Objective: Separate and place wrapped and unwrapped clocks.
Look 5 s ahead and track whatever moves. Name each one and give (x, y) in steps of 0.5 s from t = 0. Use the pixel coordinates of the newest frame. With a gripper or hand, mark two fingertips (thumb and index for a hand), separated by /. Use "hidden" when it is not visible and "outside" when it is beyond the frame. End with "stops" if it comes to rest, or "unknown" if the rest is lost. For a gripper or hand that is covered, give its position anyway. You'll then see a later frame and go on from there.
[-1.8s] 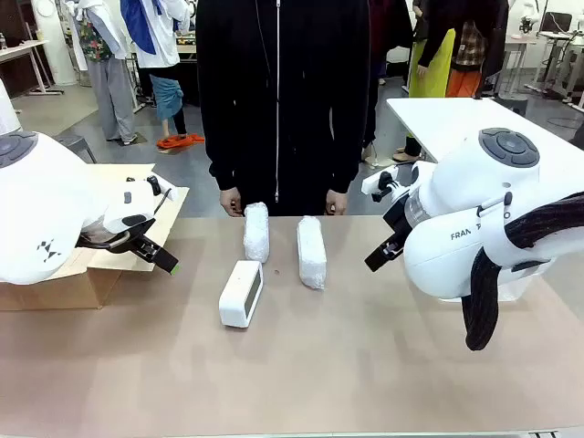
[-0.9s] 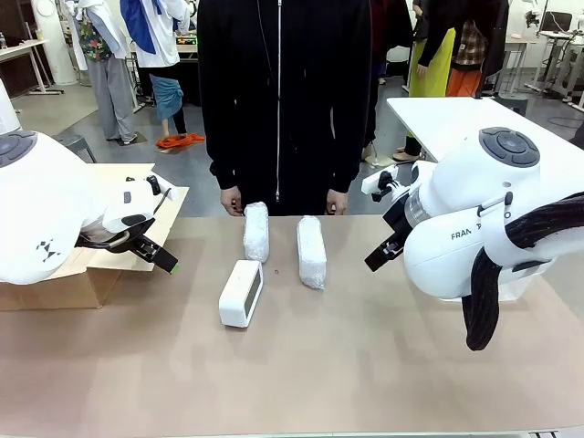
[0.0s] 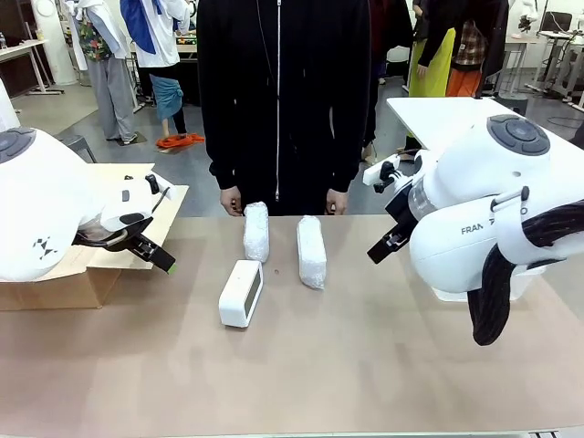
robot's left gripper: (171, 268)/(141, 249) (152, 250)/(121, 229) (114, 222)/(83, 200) (59, 217)/(40, 189) (12, 219)/(5, 187) (1, 218)/outside stops
robot's right gripper: (405, 234)/(374, 257) (418, 223)/(388, 248) (448, 197)/(418, 225) (473, 196)/(455, 227) (491, 186)/(485, 217) (494, 171)/(499, 200) (474, 169)/(480, 195) (483, 168)/(489, 194) stops

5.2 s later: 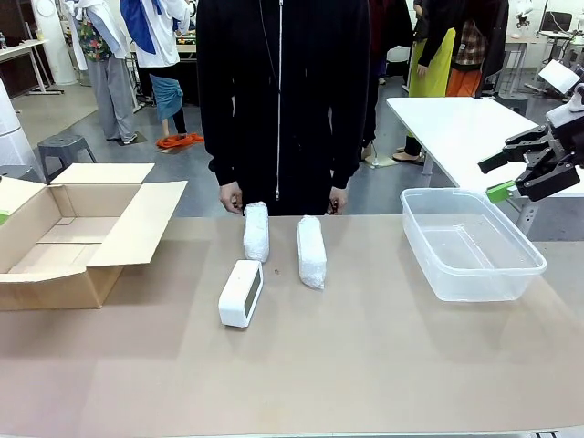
hand on the left: (240, 206)/(240, 214) (246, 169)/(241, 175) (237, 190)/(226, 217) (236, 187)/(225, 214) (240, 188)/(230, 215) (240, 185)/(232, 212) (239, 183)/(231, 211) (239, 183)/(232, 211) (240, 180)/(234, 207) (242, 176)/(235, 203) (238, 176)/(230, 201)
hand on the right: (330, 209)/(334, 214) (331, 209)/(334, 214) (345, 203)/(343, 208) (351, 203)/(349, 209) (348, 206)/(344, 211) (338, 206)/(335, 211) (334, 204)/(332, 210) stops
robot's right gripper: (482, 169)/(489, 196) (482, 169)/(489, 196) (482, 169)/(489, 196) (482, 169)/(489, 196) (482, 169)/(489, 196) (482, 169)/(489, 196) (478, 169)/(485, 196) (457, 174)/(461, 202) (425, 189)/(431, 221) (385, 207)/(396, 242) (342, 226)/(356, 262)

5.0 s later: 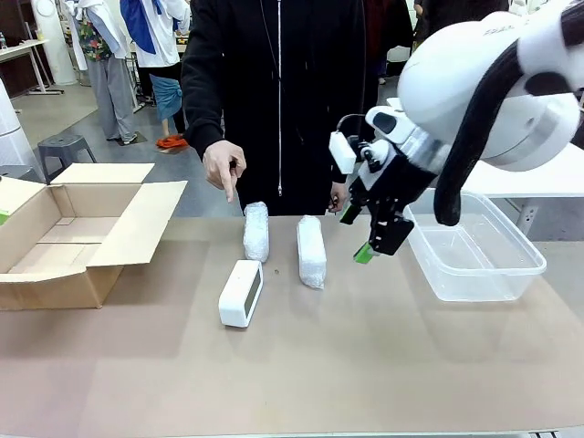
robot's right gripper: (342, 226)/(356, 262) (323, 234)/(339, 271) (325, 232)/(340, 269) (320, 233)/(336, 270) (294, 237)/(317, 272) (273, 244)/(301, 274) (237, 261)/(269, 287) (224, 266)/(258, 287) (227, 268)/(264, 284) (227, 264)/(265, 279) (227, 264)/(265, 279)

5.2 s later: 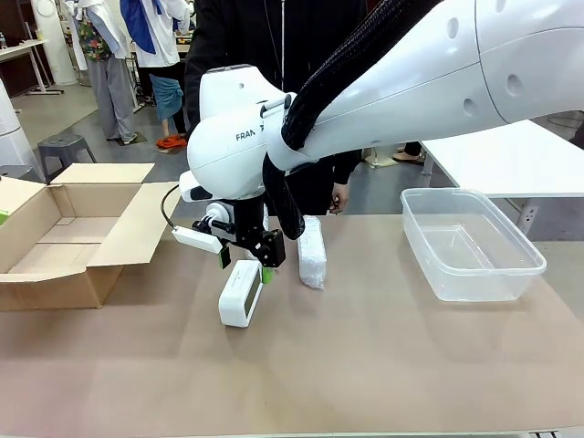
white unwrapped digital clock: (241, 293) (241, 293) (241, 293) (241, 293) (241, 293) (241, 294) (242, 295) (242, 291) (241, 270) (241, 250) (241, 239)
robot's right gripper: (227, 264)/(265, 279) (220, 272)/(258, 287) (220, 285)/(257, 297) (219, 294)/(257, 304) (226, 297)/(253, 304) (237, 300)/(243, 302) (232, 299)/(248, 303) (237, 299)/(239, 300) (226, 276)/(243, 281) (237, 256)/(239, 256) (227, 233)/(248, 239)

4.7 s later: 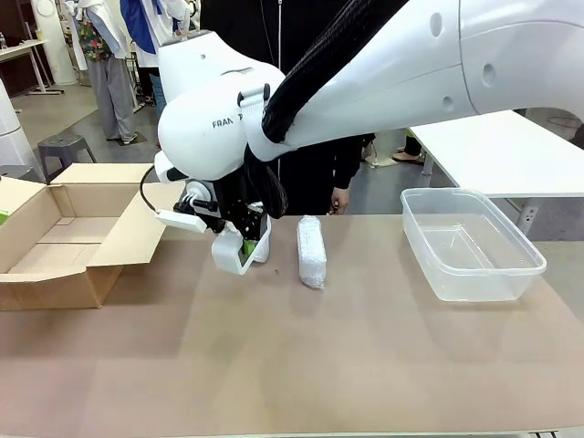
white unwrapped digital clock: (241, 242) (240, 237) (240, 232) (240, 232) (240, 232) (242, 224) (243, 217) (274, 203) (311, 193) (349, 198) (380, 204)
robot's right gripper: (228, 241)/(249, 247) (227, 234)/(248, 240) (227, 234)/(248, 240) (227, 234)/(248, 240) (227, 234)/(248, 240) (227, 233)/(247, 240) (227, 218)/(242, 229) (254, 204)/(262, 219) (308, 186)/(310, 202) (357, 190)/(353, 206) (377, 196)/(366, 210)

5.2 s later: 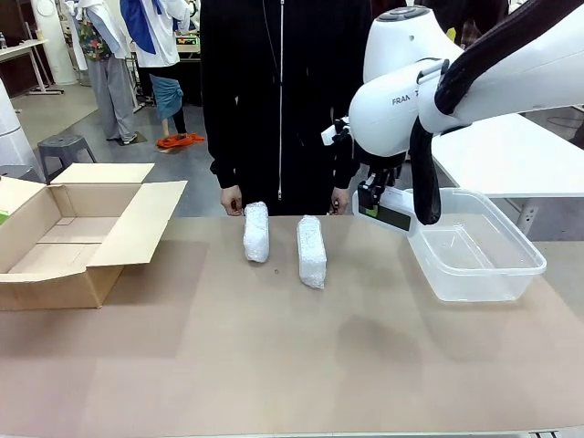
white unwrapped digital clock: (388, 208) (401, 213) (398, 213) (400, 211) (412, 207) (431, 206) (443, 208) (455, 211) (464, 222) (463, 235) (459, 242)
robot's right gripper: (387, 200)/(375, 213) (396, 202)/(383, 214) (394, 202)/(381, 215) (394, 202)/(381, 215) (411, 197)/(394, 206) (440, 189)/(420, 194) (456, 190)/(435, 192) (462, 203)/(441, 202) (469, 218)/(449, 219) (468, 229)/(448, 230) (465, 234)/(445, 234)

